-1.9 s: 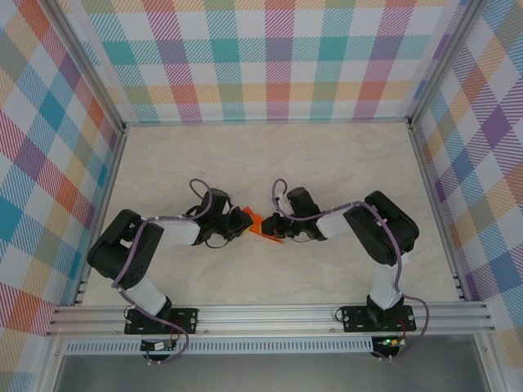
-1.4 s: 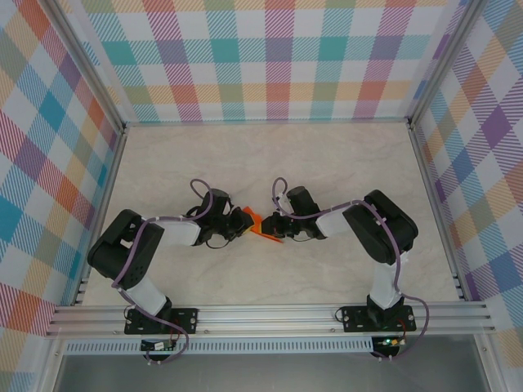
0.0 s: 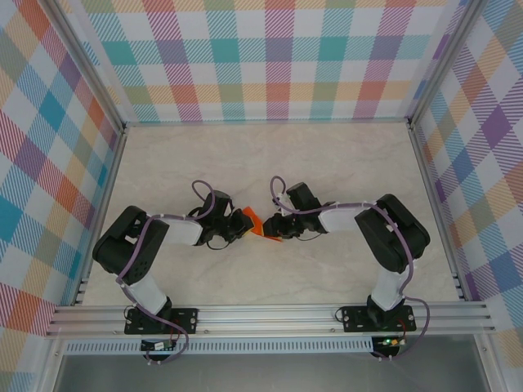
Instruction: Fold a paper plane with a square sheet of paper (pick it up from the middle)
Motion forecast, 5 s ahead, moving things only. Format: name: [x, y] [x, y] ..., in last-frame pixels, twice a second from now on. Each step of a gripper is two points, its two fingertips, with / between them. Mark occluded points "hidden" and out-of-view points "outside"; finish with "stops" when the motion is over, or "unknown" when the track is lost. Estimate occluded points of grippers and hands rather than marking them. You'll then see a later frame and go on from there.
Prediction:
robot's right gripper: [262, 233]/[267, 234] [266, 237]/[267, 238] [265, 238]/[267, 238] [265, 238]/[267, 238] [266, 238]/[270, 239] [269, 240]/[271, 240] [270, 243]/[271, 243] [270, 243]/[272, 244] [269, 239]/[274, 239] [269, 240]/[269, 240] [269, 245]/[269, 245]

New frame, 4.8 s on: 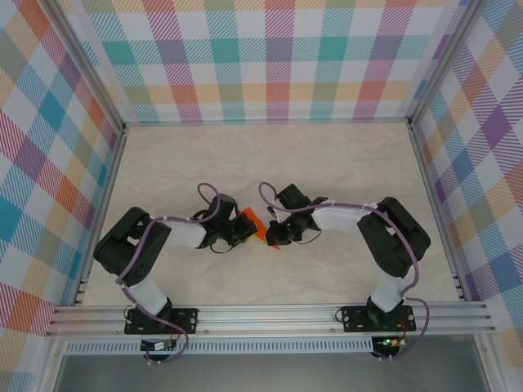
robot's right gripper: [268, 243]/[268, 243] [269, 245]/[269, 245] [272, 247]/[272, 247] [277, 251]/[277, 251] [273, 244]/[274, 244] [266, 241]/[266, 241] [268, 243]/[268, 243] [282, 254]/[282, 254] [269, 241]/[269, 241] stops

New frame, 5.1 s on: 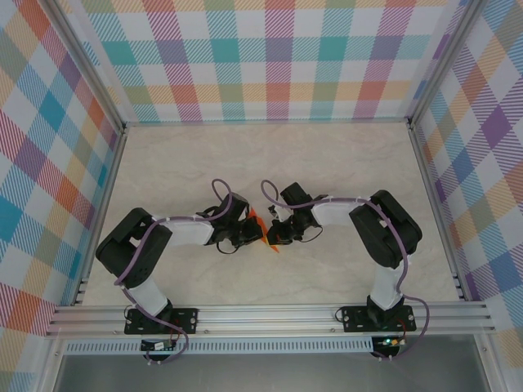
robot's left gripper: [261, 237]/[261, 236] [249, 228]/[250, 227] [243, 222]/[244, 221] [230, 213]/[231, 212] [233, 201]/[234, 200] [259, 230]/[259, 229] [247, 223]/[247, 223] [226, 211]/[226, 210] [249, 220]/[249, 220] [252, 225]/[252, 225] [252, 225]/[252, 225]
robot's right gripper: [268, 245]/[268, 245] [269, 246]/[269, 246] [269, 246]/[269, 246] [269, 246]/[269, 246] [269, 246]/[269, 246] [268, 246]/[268, 246] [269, 247]/[269, 247] [268, 245]/[268, 245] [267, 239]/[267, 239] [260, 234]/[260, 234] [262, 240]/[262, 240]

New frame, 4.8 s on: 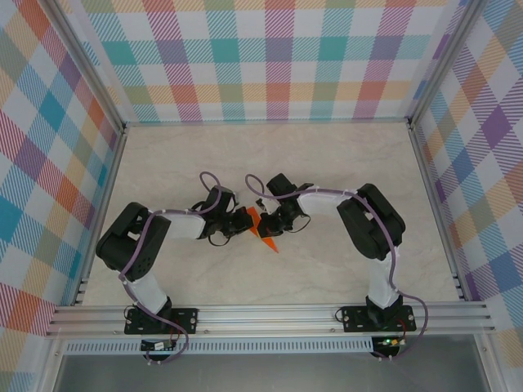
orange paper plane: [256, 225] [256, 225] [256, 225] [256, 225] [256, 225] [255, 225] [255, 226] [255, 226] [258, 224] [275, 216] [270, 229]
robot's left gripper: [252, 225]/[252, 225] [252, 225]/[252, 225] [252, 224]/[252, 224] [246, 218]/[253, 215] [244, 212]/[267, 207] [244, 218]/[263, 218] [238, 221]/[254, 220] [245, 224]/[254, 222] [250, 215]/[250, 215] [265, 212]/[265, 212] [260, 224]/[260, 224]
robot's right gripper: [260, 238]/[260, 238] [269, 247]/[269, 247] [277, 254]/[277, 254] [280, 237]/[291, 236] [293, 218]/[319, 221] [305, 223]/[332, 228] [305, 223]/[332, 229] [305, 225]/[331, 231] [303, 220]/[329, 227] [295, 210]/[313, 216] [275, 226]/[283, 227]

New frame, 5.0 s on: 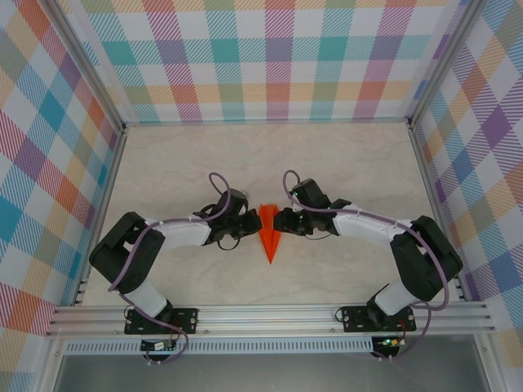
orange paper plane: [270, 229] [269, 229] [268, 230] [268, 230] [267, 230] [268, 230] [268, 230] [272, 228] [280, 224] stops
robot's left gripper: [260, 224]/[260, 224] [259, 225]/[259, 225] [259, 225]/[259, 225] [258, 226]/[258, 226] [258, 226]/[258, 226] [259, 225]/[259, 225] [259, 225]/[259, 225] [254, 225]/[259, 223] [207, 222]/[230, 211] [201, 226]/[226, 215] [201, 227]/[227, 216]
robot's right gripper: [275, 225]/[284, 227] [268, 229]/[278, 231] [267, 239]/[278, 241] [265, 248]/[276, 249] [264, 246]/[274, 247] [263, 244]/[272, 244] [267, 243]/[271, 243] [271, 240]/[271, 240] [281, 229]/[283, 229] [282, 234]/[285, 234] [282, 234]/[284, 234]

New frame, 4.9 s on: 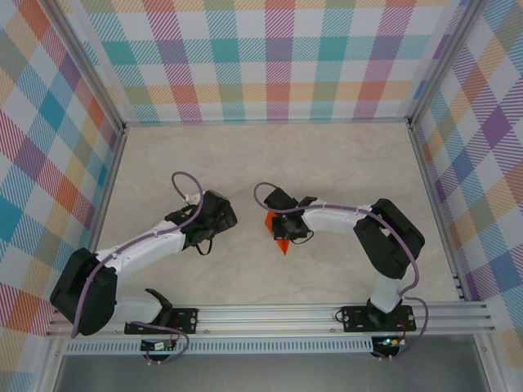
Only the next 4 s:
orange paper plane: [279, 227] [274, 213] [271, 185] [271, 179] stops
robot's left gripper: [201, 227]/[227, 216] [198, 229]/[225, 218] [196, 231]/[223, 219] [197, 231]/[224, 219] [194, 227]/[221, 215] [160, 195]/[191, 183] [139, 211]/[168, 200] [156, 201]/[184, 197] [168, 196]/[195, 194]
robot's right gripper: [281, 234]/[284, 234] [277, 220]/[279, 220] [270, 190]/[272, 189] [270, 189]/[277, 188] [267, 179]/[281, 179] [309, 152]/[341, 156] [357, 192]/[387, 199] [349, 185]/[377, 187] [344, 185]/[371, 184]

